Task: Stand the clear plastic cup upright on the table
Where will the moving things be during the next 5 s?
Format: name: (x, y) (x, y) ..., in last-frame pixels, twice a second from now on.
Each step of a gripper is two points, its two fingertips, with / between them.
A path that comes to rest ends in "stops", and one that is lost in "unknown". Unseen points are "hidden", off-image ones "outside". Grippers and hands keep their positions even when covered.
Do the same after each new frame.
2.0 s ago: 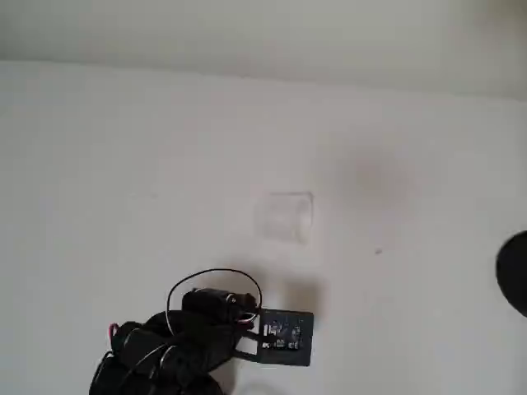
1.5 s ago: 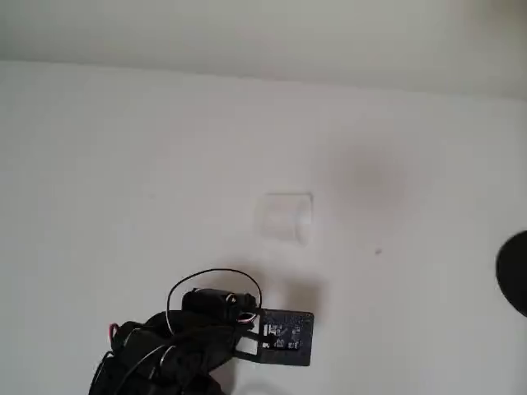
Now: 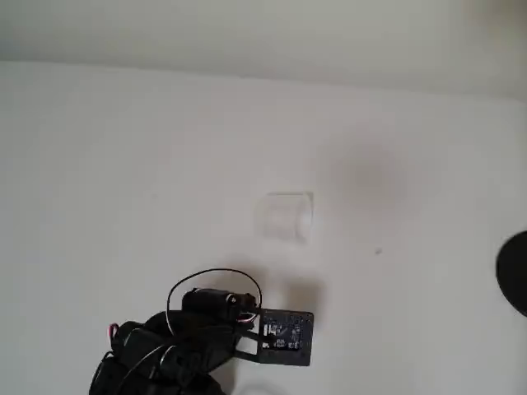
clear plastic cup: (285, 217) (285, 217) (285, 217) (285, 217) hidden hidden (270, 216) (277, 214) (288, 213) stops
gripper: (259, 294)/(259, 290) (254, 275)/(249, 238) (255, 248)/(264, 174) (290, 230)/(305, 177) (298, 220)/(306, 184) (285, 136)/(260, 93) (288, 199)/(249, 181) (306, 212)/(269, 194) (322, 222)/(266, 199) (305, 215)/(238, 192) (310, 200)/(241, 152)

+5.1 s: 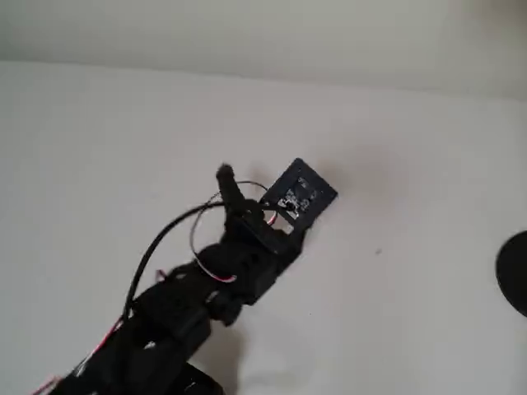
gripper: (305, 197)/(240, 138) (262, 245)/(255, 215) (256, 292)/(256, 292) (257, 293)/(258, 279) (257, 293)/(258, 279) (256, 293)/(257, 290) stops

